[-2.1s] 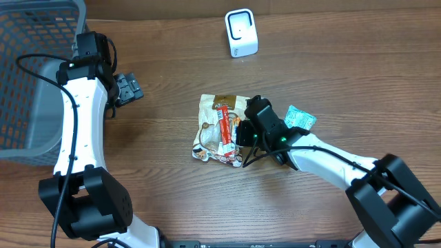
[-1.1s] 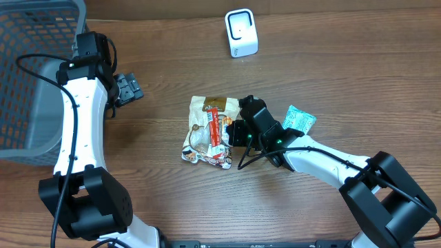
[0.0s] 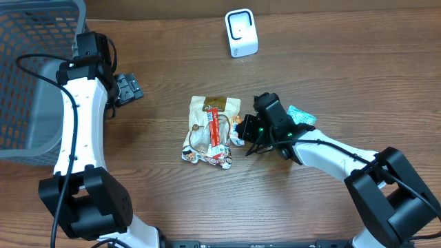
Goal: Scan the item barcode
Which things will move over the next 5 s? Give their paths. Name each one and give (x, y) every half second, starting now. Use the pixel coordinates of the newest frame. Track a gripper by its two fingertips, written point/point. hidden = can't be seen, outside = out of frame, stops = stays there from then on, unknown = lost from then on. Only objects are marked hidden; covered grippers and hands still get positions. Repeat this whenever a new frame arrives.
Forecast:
teal packet: (295, 128) (295, 128) (296, 130) (296, 131) (295, 132) (295, 132) (295, 132) (295, 132) (280, 129) (262, 125) (267, 128)
robot's right gripper: (238, 130)/(238, 130) (235, 129)/(235, 129) (236, 133)/(240, 134) (237, 130)/(243, 131) (239, 120)/(249, 120) (283, 123)/(300, 125) (299, 125)/(317, 128) (300, 133)/(315, 135) (305, 132)/(305, 132) (275, 119)/(275, 119) (271, 135)/(271, 135)

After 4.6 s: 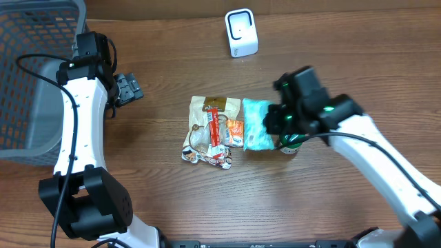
small orange pack: (234, 134) (234, 134) (234, 134) (234, 134) (234, 134) (234, 134) hidden hidden hidden (238, 121) (239, 127)
teal packet: (258, 124) (269, 129) (280, 134) (291, 138) (290, 141) stops
green-lidded jar: (291, 141) (299, 141) (307, 141) (314, 141) (317, 142) (318, 143) (319, 142) (320, 141) (320, 141) (319, 142) hidden
robot's right gripper: (267, 124)/(267, 124) (275, 138)/(275, 138) (297, 139)/(297, 139) (297, 139)/(298, 139) (300, 144)/(300, 144) (282, 134)/(295, 134) (229, 123)/(242, 121) (223, 129)/(236, 126) (229, 135)/(234, 134) (237, 124)/(237, 124) (239, 131)/(239, 131)

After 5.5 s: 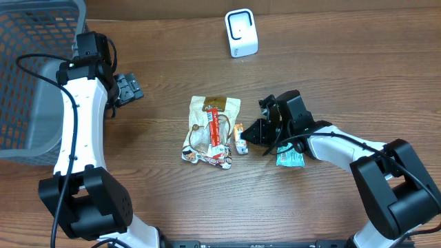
robot's right gripper: (242, 137)/(242, 137) (242, 136)/(246, 137) (245, 128)/(255, 129) (238, 132)/(258, 129) (236, 135)/(255, 130) (237, 139)/(251, 136) (241, 138)/(246, 137) (235, 131)/(250, 129) (233, 129)/(250, 125) (236, 141)/(251, 138) (233, 144)/(255, 140)

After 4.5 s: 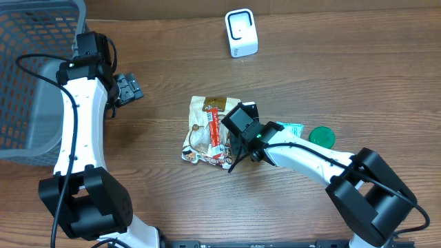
teal packet: (290, 143) (290, 143) (290, 143) (289, 143) (285, 144) (282, 143) (278, 142) (276, 142) stops
robot's right gripper: (236, 141)/(251, 138) (233, 144)/(255, 140) (268, 133)/(292, 132) (280, 143)/(302, 143) (269, 139)/(290, 138) (266, 123)/(287, 123) (273, 139)/(289, 138) (270, 142)/(289, 142) (274, 140)/(291, 140) (271, 163)/(277, 162) (276, 167)/(276, 167)

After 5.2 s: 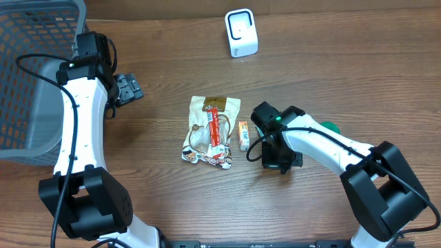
green-lidded jar: (326, 136) (326, 136) (323, 138) (323, 138) (323, 138) (323, 138) (324, 138) (318, 136) (305, 129) stops
robot's right gripper: (279, 169)/(279, 169) (269, 165)/(270, 165) (271, 152)/(277, 152) (268, 154)/(281, 152) (264, 149)/(284, 148) (306, 124)/(340, 130) (315, 125)/(348, 137) (310, 132)/(332, 137) (296, 127)/(317, 127) (295, 128)/(323, 127) (297, 127)/(326, 129)

